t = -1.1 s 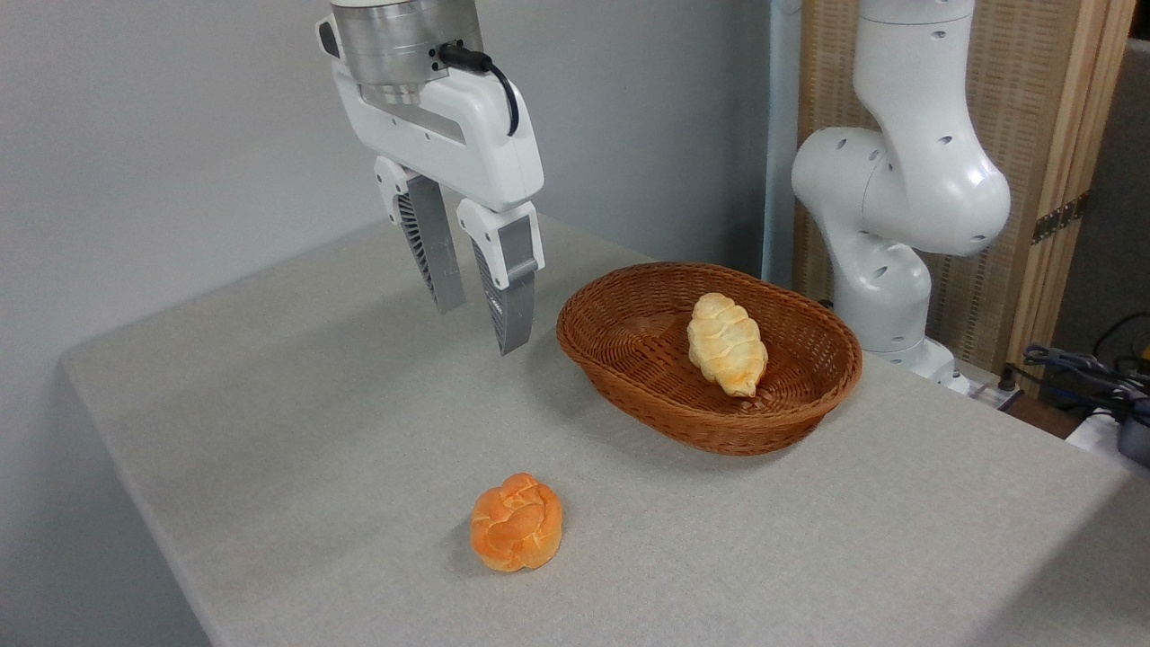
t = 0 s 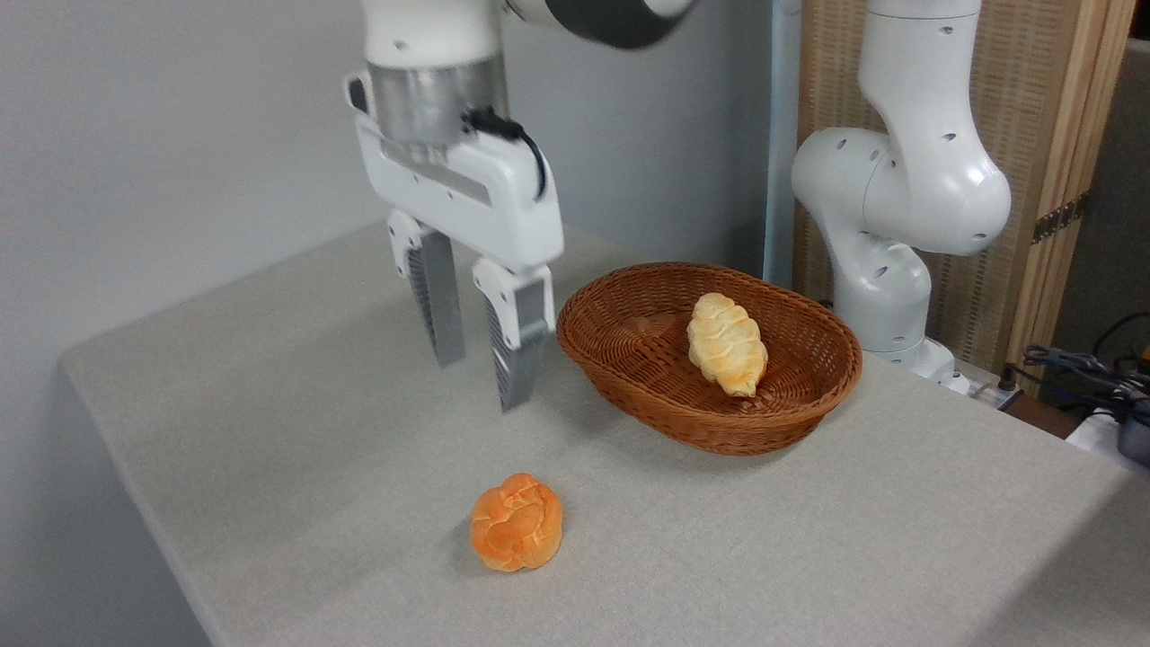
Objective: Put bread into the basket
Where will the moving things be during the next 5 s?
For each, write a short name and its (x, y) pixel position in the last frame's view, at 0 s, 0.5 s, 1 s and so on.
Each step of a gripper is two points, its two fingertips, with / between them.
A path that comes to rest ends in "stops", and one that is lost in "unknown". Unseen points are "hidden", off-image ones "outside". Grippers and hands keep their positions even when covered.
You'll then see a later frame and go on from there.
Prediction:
round orange bread roll: (516, 523) (516, 523) (514, 524) (524, 505) (601, 386) (672, 312) (735, 306) (737, 306) (762, 318) (783, 335) (800, 354)
robot gripper: (447, 365)/(507, 412) (487, 465)/(543, 512) (479, 507)/(526, 554) (499, 493)/(525, 522) (577, 379)/(601, 400) (650, 311)/(671, 326) (715, 311)/(731, 323) (717, 313)/(735, 325) (707, 300)/(741, 330) (634, 298)/(680, 340) (519, 303)/(575, 353)

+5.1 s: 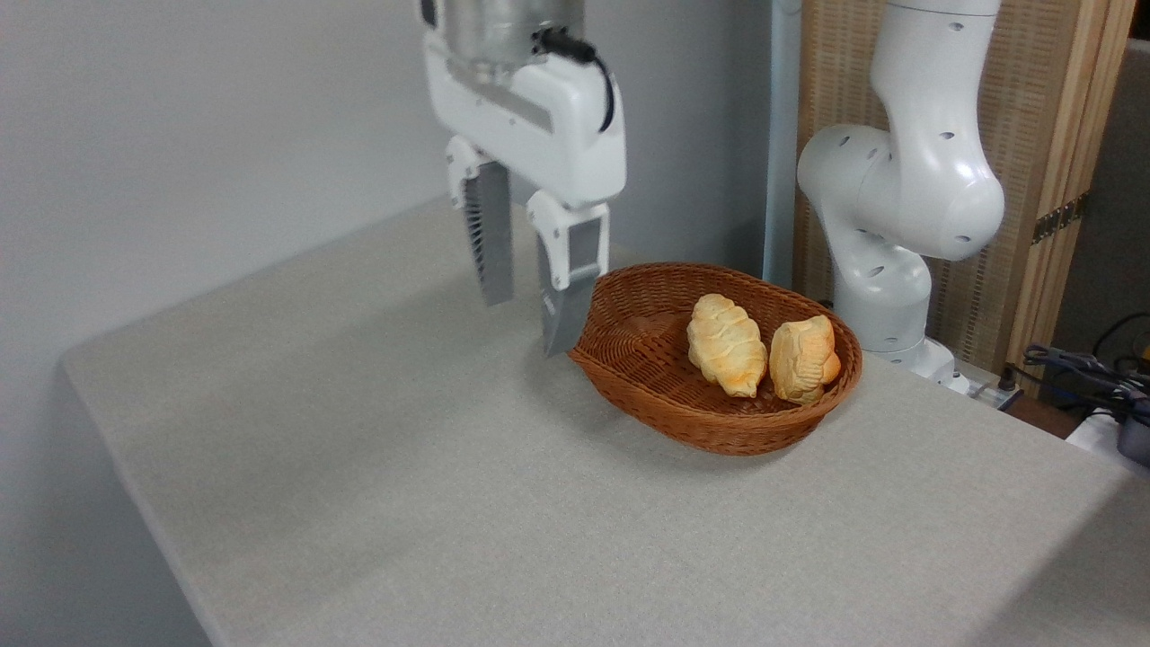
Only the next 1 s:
robot gripper: (496, 304)/(553, 356) (442, 319)/(505, 366) (433, 318)/(491, 363)

